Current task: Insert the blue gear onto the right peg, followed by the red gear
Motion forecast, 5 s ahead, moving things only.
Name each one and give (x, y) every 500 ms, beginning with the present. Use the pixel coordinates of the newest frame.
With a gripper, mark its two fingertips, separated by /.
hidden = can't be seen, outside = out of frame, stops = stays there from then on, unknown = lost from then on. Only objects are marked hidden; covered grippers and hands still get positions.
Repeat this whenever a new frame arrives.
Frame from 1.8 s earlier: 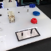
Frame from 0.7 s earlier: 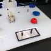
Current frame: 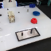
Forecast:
blue gear: (36, 13) (36, 13) (36, 13) (37, 13) (38, 13) (39, 12) (39, 11) (39, 10) (40, 11) (40, 14) (39, 19)
gripper: (38, 7)/(48, 7) (34, 13)/(44, 12) (31, 17)/(41, 16) (31, 17)/(41, 16) (32, 17)/(40, 16) (34, 15)/(41, 15) (34, 12)/(42, 11) (33, 11)/(43, 10) (33, 11)/(43, 10) (32, 14)/(44, 13) (31, 21)/(43, 20)

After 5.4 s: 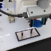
blue gear: (38, 24) (36, 26) (34, 28) (33, 28) (32, 28) (33, 28) (33, 29) (33, 30) (32, 32) (32, 33) (31, 32)
gripper: (28, 26)/(41, 25) (25, 31)/(37, 30) (23, 32)/(35, 31) (23, 31)/(35, 30) (22, 32)/(34, 31) (23, 32)/(35, 31) (22, 33)/(35, 32) (22, 35)/(34, 34) (22, 38)/(33, 37) (22, 38)/(34, 37) (21, 34)/(39, 32)

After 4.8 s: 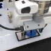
red gear: hidden (34, 21) (34, 21) (34, 21) (34, 21) (34, 21) (35, 21) (35, 21) (37, 18) (38, 17) (37, 19)
gripper: (22, 37)/(36, 36) (22, 29)/(39, 27) (23, 22)/(39, 21) (25, 21)/(39, 19) (26, 25)/(39, 23) (26, 25)/(39, 24) (26, 25)/(39, 24) (30, 25)/(35, 24) (32, 21)/(38, 21) (33, 20)/(40, 19) (31, 21)/(39, 20)

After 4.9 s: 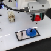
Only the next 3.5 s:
red gear: (37, 18) (36, 21) (35, 26) (34, 29) (34, 28) (33, 28) (33, 29) (32, 31)
gripper: (31, 20)/(39, 20) (29, 24)/(37, 23) (28, 30)/(37, 29) (26, 33)/(35, 32) (26, 32)/(35, 31) (25, 32)/(34, 31) (24, 34)/(33, 33) (24, 36)/(32, 35)

